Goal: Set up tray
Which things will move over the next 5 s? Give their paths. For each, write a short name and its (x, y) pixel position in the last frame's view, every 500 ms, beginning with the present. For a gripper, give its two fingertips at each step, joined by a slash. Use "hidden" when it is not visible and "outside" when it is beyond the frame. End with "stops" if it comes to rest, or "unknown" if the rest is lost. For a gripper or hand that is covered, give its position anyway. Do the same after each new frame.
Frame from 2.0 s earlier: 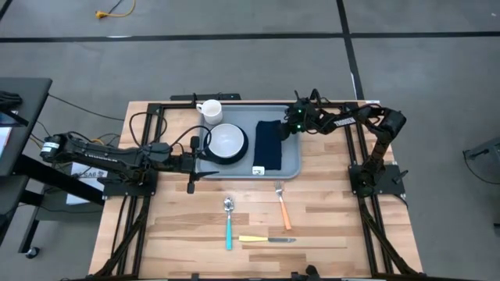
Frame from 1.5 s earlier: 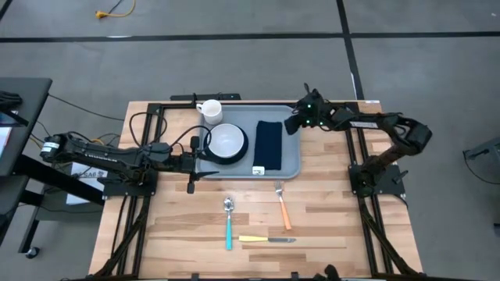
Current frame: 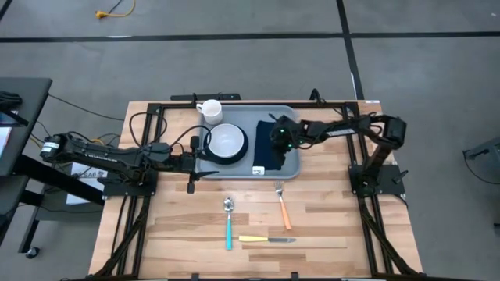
robot's left gripper: (220, 162)/(220, 171) (220, 162)/(220, 171) (220, 162)/(219, 171) (220, 163)/(219, 171) (216, 165)/(215, 173) (214, 180)/(211, 189) (197, 203)/(190, 210) (188, 206)/(181, 213) stops
robot's right gripper: (271, 150)/(271, 150) (276, 151)/(276, 151) (271, 148)/(272, 147) (275, 160)/(276, 156) (275, 188)/(276, 184) (281, 203)/(284, 201) (281, 203)/(286, 202) (278, 203)/(283, 201) (280, 201)/(285, 199) stops

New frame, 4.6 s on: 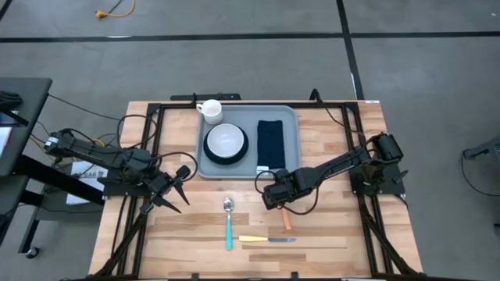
robot's right gripper: (280, 198)/(284, 197) (280, 198)/(284, 196) (278, 198)/(283, 196) (278, 198)/(282, 196) (278, 197)/(282, 195) (276, 200)/(283, 197) (275, 200)/(283, 196) (277, 204)/(285, 200) (280, 200)/(283, 199) (281, 199)/(282, 199) (270, 201)/(270, 201)

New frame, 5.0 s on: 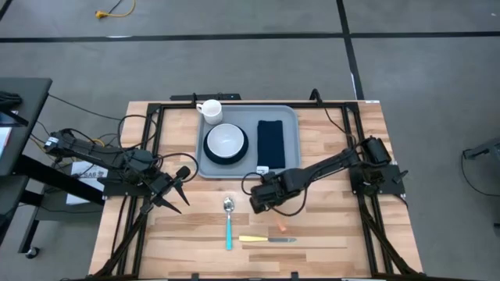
fork with orange handle: (276, 208) (266, 166) (266, 144) stops
robot's left gripper: (189, 206)/(182, 213) (189, 206)/(182, 213) (189, 206)/(182, 213) (188, 207)/(181, 214) (188, 207)/(181, 214) (188, 207)/(181, 214) (188, 207)/(181, 214) (188, 207)/(181, 214) (188, 208)/(181, 215) (191, 211)/(185, 218) (201, 210)/(195, 217)
robot's right gripper: (270, 201)/(270, 201) (263, 162)/(263, 162) (264, 144)/(264, 144) (266, 140)/(266, 140) (271, 140)/(272, 140) (271, 140)/(272, 140) (266, 138)/(269, 138) (268, 142)/(271, 141) (285, 161)/(287, 158) (257, 196)/(259, 194) (237, 223)/(239, 220)

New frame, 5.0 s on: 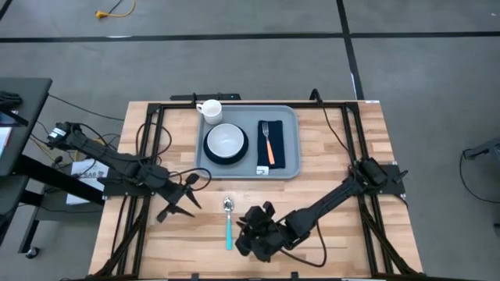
robot's left gripper: (201, 210)/(195, 217) (202, 209)/(196, 217) (201, 212)/(195, 219) (211, 203)/(207, 211) (213, 214)/(208, 221) (214, 215)/(209, 222) (213, 216)/(208, 222) (209, 219)/(204, 226) (219, 216)/(215, 223) (223, 212)/(220, 220) (223, 210)/(221, 218)
robot's right gripper: (237, 223)/(239, 220) (246, 244)/(247, 240) (252, 255)/(253, 251) (249, 251)/(250, 248) (250, 254)/(252, 251) (253, 254)/(255, 251) (241, 250)/(242, 247) (244, 252)/(244, 249) (274, 225)/(275, 221) (283, 202)/(284, 199) (285, 207)/(286, 203)

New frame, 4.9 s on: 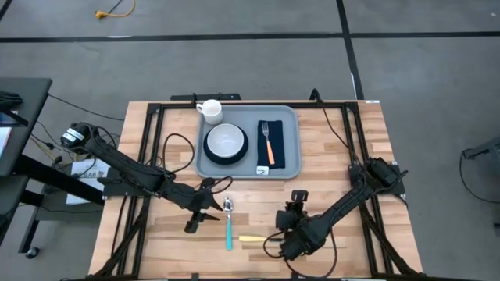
robot's left gripper: (223, 212)/(220, 220) (223, 208)/(221, 216) (225, 217)/(224, 225) (229, 200)/(229, 208) (226, 194)/(227, 201) (226, 196)/(227, 203) (229, 199)/(230, 206) stops
robot's right gripper: (286, 205)/(287, 202) (273, 219)/(274, 216) (263, 218)/(264, 214) (266, 222)/(267, 219) stops

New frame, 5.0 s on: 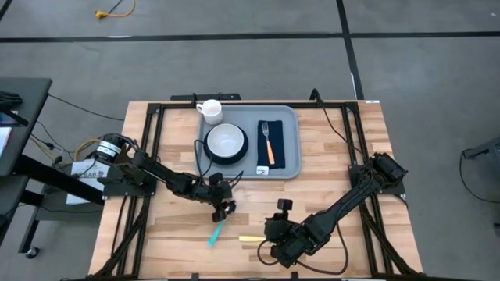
robot's left gripper: (232, 199)/(232, 205) (236, 198)/(237, 205) (233, 197)/(234, 204) (231, 198)/(232, 205) (221, 205)/(224, 211) (222, 208)/(224, 214) (220, 207)/(223, 213) (224, 210)/(226, 217) stops

